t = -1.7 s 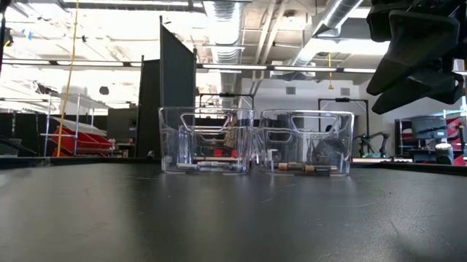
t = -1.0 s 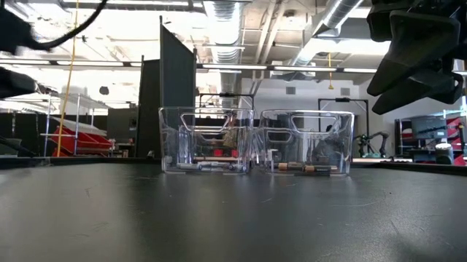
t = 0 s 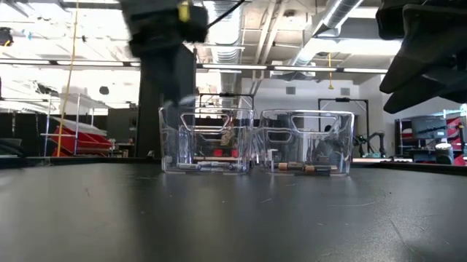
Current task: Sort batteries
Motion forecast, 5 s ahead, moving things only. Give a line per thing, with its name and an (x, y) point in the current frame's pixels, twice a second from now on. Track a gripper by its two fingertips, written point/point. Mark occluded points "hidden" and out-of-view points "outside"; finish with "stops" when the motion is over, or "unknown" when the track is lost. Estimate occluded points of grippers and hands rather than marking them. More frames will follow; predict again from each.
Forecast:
silver battery: (179, 103) (206, 120) (208, 149) (208, 159) (208, 163) stops
left gripper: (174, 105)/(179, 102) (204, 122)/(209, 120) (206, 150)/(210, 148) (206, 158)/(210, 155) (195, 133)/(201, 131) (165, 84)/(171, 82) (59, 36)/(64, 34) outside outside outside outside
right gripper: (381, 90)/(385, 111) (358, 94)/(367, 114) (350, 97)/(362, 115) (350, 98)/(361, 116) (350, 98)/(361, 116) (351, 99)/(361, 117) (363, 98)/(369, 115) (368, 98)/(374, 116) (369, 93)/(378, 114) (376, 88)/(386, 111) (381, 83)/(391, 108)

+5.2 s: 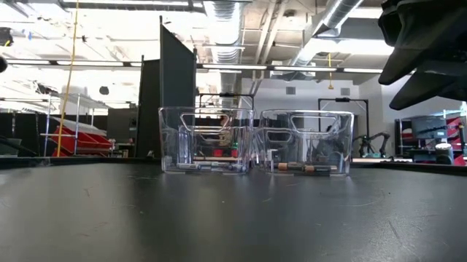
silver battery: hidden hidden hidden hidden hidden hidden (227, 101) (215, 131) (212, 155) (212, 161) (212, 164)
left gripper: outside outside outside outside outside outside (226, 102)/(231, 100) (212, 133)/(217, 132) (210, 157)/(215, 155) (210, 159)/(217, 157) (208, 153)/(217, 151)
right gripper: (379, 82)/(390, 107) (379, 81)/(390, 106) (379, 81)/(390, 106) (382, 80)/(384, 103) (396, 97)/(398, 113) (409, 115)/(413, 123) (410, 128)/(416, 131) (368, 125)/(378, 134) (349, 129)/(360, 136) stops

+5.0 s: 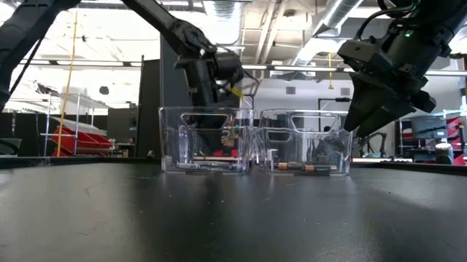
left gripper: (208, 153)/(217, 151) (190, 91)/(199, 88) (147, 59)/(159, 57) (117, 52)/(137, 47) outside outside outside outside outside outside outside
right gripper: (345, 129)/(358, 136) (352, 130)/(362, 137) (370, 129)/(375, 135) (380, 127)/(383, 134) (376, 122)/(381, 132) (367, 120)/(375, 131) (357, 115)/(369, 128) (350, 100)/(363, 119) (362, 99)/(374, 118) (365, 101)/(376, 119) (366, 103)/(377, 121)

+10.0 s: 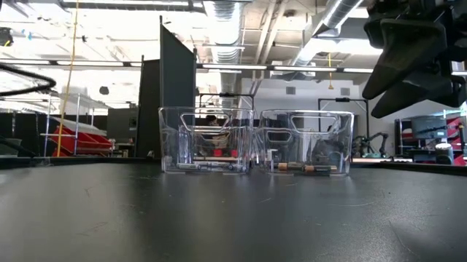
black and copper battery: hidden hidden hidden hidden (62, 151) (142, 121) (256, 85) (283, 108) (292, 144) (309, 165) (309, 165)
left gripper: outside outside outside outside (51, 162)/(58, 156) (136, 130)/(142, 123) (255, 90)/(261, 84) (282, 112)/(287, 107) (286, 142)/(292, 139) (287, 140)/(296, 136) (287, 121)/(296, 115)
right gripper: (363, 97)/(372, 116) (361, 95)/(370, 114) (362, 95)/(370, 114) (363, 95)/(369, 113) (371, 93)/(374, 111) (371, 93)/(374, 112) (354, 98)/(361, 114) (320, 107)/(333, 121) (318, 108)/(333, 122) (320, 110)/(334, 123) (328, 112)/(339, 125)

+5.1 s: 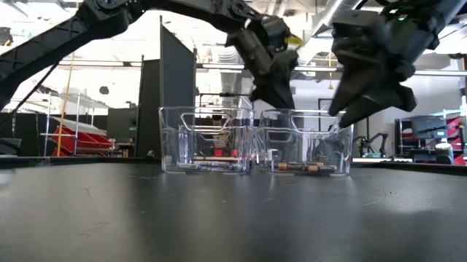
left gripper: (287, 117)/(296, 111) (282, 104)/(290, 97) (277, 91)/(285, 82) (258, 76)/(265, 64) (196, 58)/(196, 43) (158, 64)/(156, 53) (138, 65)/(133, 55) (122, 61)/(113, 51) (115, 63)/(106, 52) stops
right gripper: (329, 113)/(340, 126) outside outside outside (389, 123)/(397, 122) (366, 101)/(370, 102) (366, 97)/(371, 100) (374, 79)/(369, 88) (378, 78)/(368, 90) (376, 93)/(368, 106) (373, 108)/(368, 122)

